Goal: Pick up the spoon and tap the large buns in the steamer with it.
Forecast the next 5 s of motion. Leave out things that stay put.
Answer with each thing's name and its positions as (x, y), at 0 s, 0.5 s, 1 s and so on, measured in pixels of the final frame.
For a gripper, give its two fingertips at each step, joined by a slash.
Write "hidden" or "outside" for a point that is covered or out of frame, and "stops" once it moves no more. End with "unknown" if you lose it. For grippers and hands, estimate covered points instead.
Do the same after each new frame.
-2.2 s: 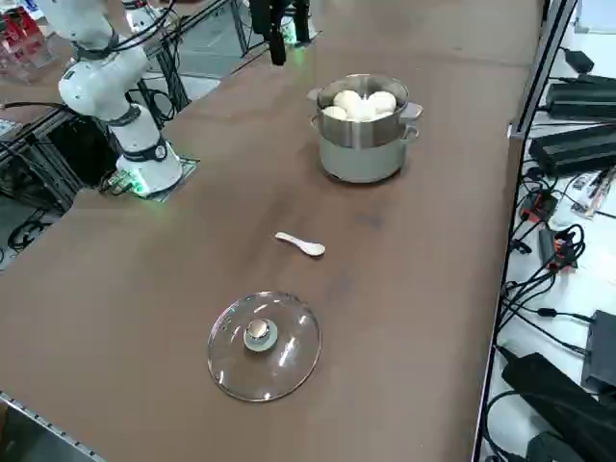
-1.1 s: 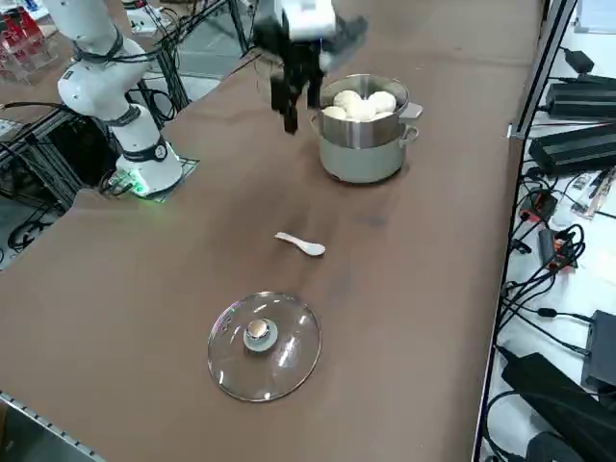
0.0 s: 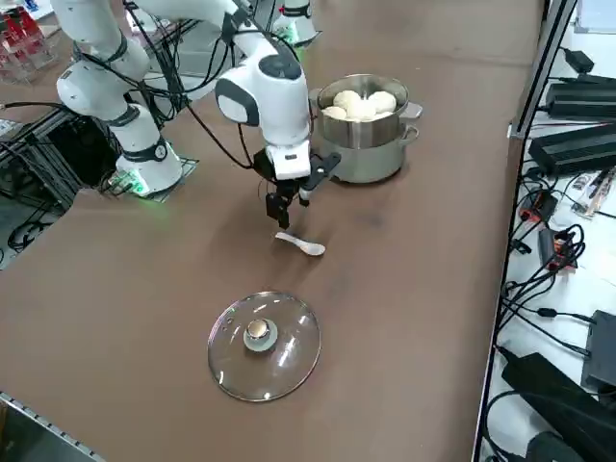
white spoon: (302, 244) (302, 244) (302, 244) (302, 244) (302, 244) (302, 244) (302, 244) (302, 245) (302, 246) (301, 246) (306, 228)
gripper: (283, 226)/(304, 205) (284, 242)/(304, 221) (281, 246)/(301, 229) (283, 249)/(300, 235) (285, 249)/(299, 237) (287, 248)/(298, 239) (288, 248)/(297, 240) (289, 247)/(297, 241) (291, 246)/(296, 242) (291, 246)/(295, 242) (292, 239)/(296, 236)

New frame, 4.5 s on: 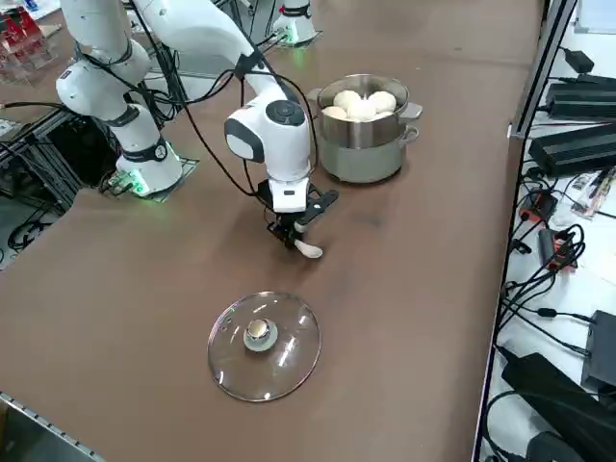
white spoon: (301, 246) (306, 228) (319, 180) (342, 100) (346, 85) (350, 85) (353, 97) stops
gripper: (291, 246)/(295, 242) (292, 239)/(296, 236) (307, 179)/(311, 175) (332, 103)/(335, 100) (337, 79)/(340, 76) (337, 87)/(339, 83) (344, 99)/(347, 96) (343, 100)/(346, 97) (343, 89)/(345, 85) (342, 90)/(344, 87) (340, 99)/(343, 96)

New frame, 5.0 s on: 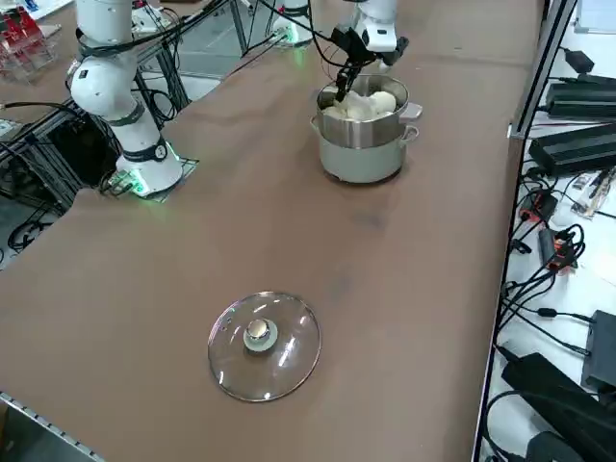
white spoon: (351, 99) (353, 96) (354, 93) (355, 91) (355, 91) (352, 99) (338, 129) (323, 159) (322, 192) (320, 206) (319, 214)
gripper: (340, 99)/(343, 96) (342, 96)/(345, 93) (344, 93)/(346, 89) (343, 96)/(346, 93) (343, 100)/(346, 96) (340, 92)/(344, 89) (320, 112)/(324, 109) (309, 161)/(312, 156) (309, 195)/(312, 191) (308, 209)/(311, 206) (307, 221)/(310, 217)

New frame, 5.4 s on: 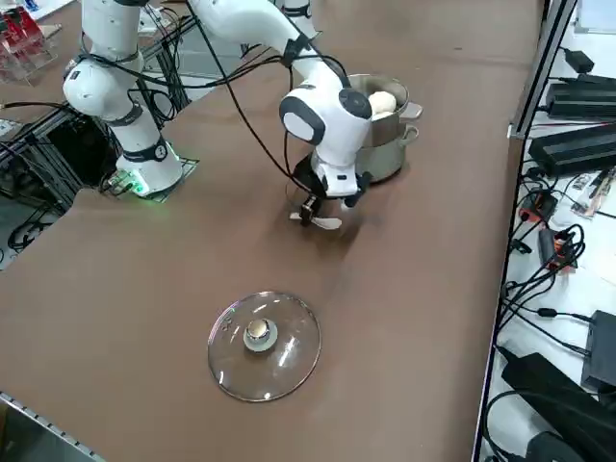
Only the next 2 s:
gripper: (305, 224)/(313, 213) (310, 214)/(326, 193) (332, 153)/(348, 129) (337, 91)/(356, 65) (306, 51)/(328, 28)

